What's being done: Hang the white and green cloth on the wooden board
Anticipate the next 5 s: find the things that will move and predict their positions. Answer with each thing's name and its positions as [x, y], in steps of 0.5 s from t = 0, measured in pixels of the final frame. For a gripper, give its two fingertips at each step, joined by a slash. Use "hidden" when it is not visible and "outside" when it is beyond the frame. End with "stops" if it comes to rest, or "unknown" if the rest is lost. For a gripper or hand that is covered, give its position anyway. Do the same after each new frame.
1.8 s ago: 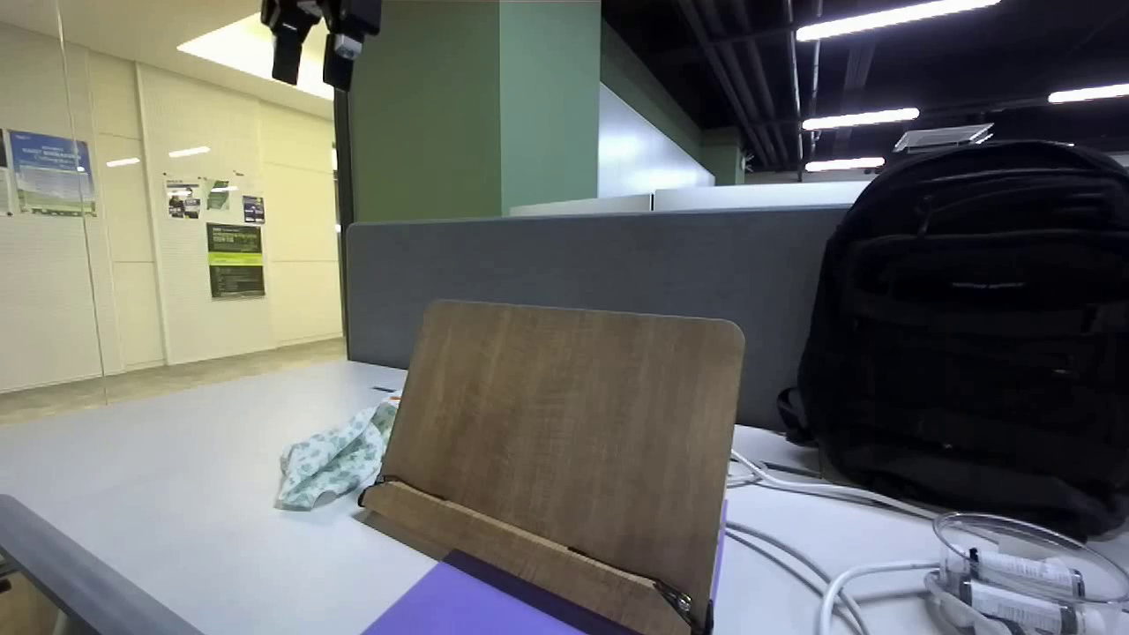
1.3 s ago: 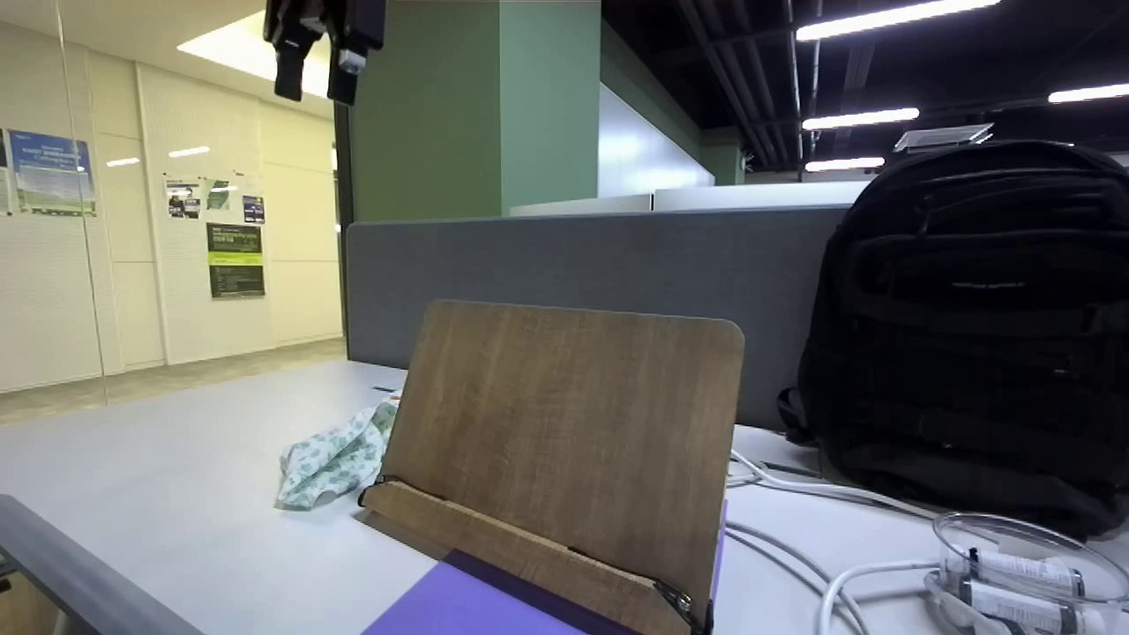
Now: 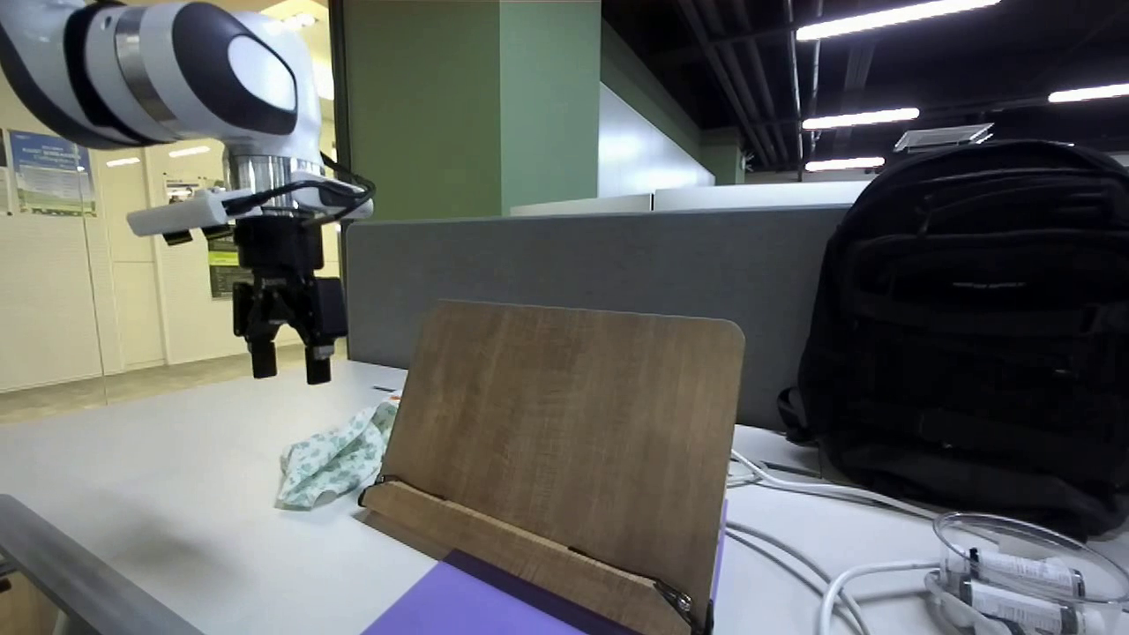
white and green patterned cloth: [339, 455] [339, 455] [339, 455] [339, 455] [339, 455] [339, 455] [339, 457] [339, 455] [342, 444] [365, 381] [379, 331]
gripper: [319, 382]/[268, 377] [312, 452]/[264, 441] [318, 472]/[269, 458] [318, 474]/[269, 460] [320, 471]/[272, 458] [346, 437]/[300, 426] [356, 442]/[314, 433] [336, 444]/[318, 439] [332, 424]/[331, 423] [367, 338]/[367, 337] [445, 277]/[444, 277]

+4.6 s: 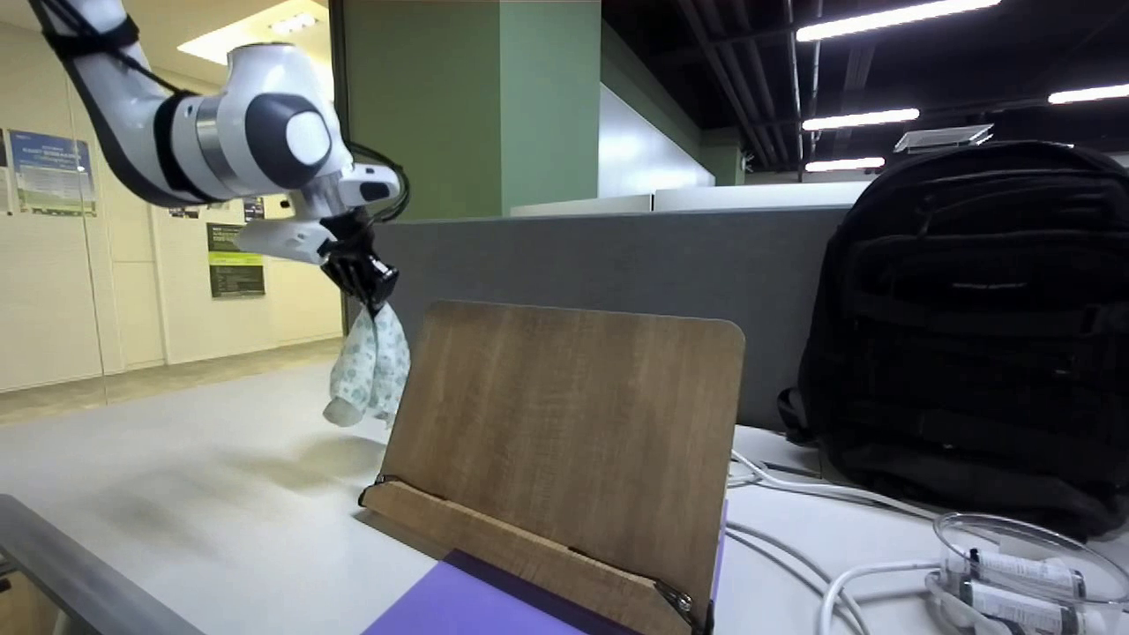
white and green patterned cloth: [370, 367] [381, 322] [391, 277] [401, 236] [400, 254] [413, 249] [436, 247] [459, 259] [459, 291] [503, 309] [500, 335]
gripper: [379, 321]/[378, 321] [458, 266]/[457, 266] [456, 198]/[455, 198] [406, 171]/[405, 171] [392, 190]/[391, 190] [405, 188]/[404, 187] [441, 174]/[440, 173] [465, 201]/[464, 201] [465, 236]/[464, 236] [503, 255]/[501, 254] [518, 287]/[516, 287]

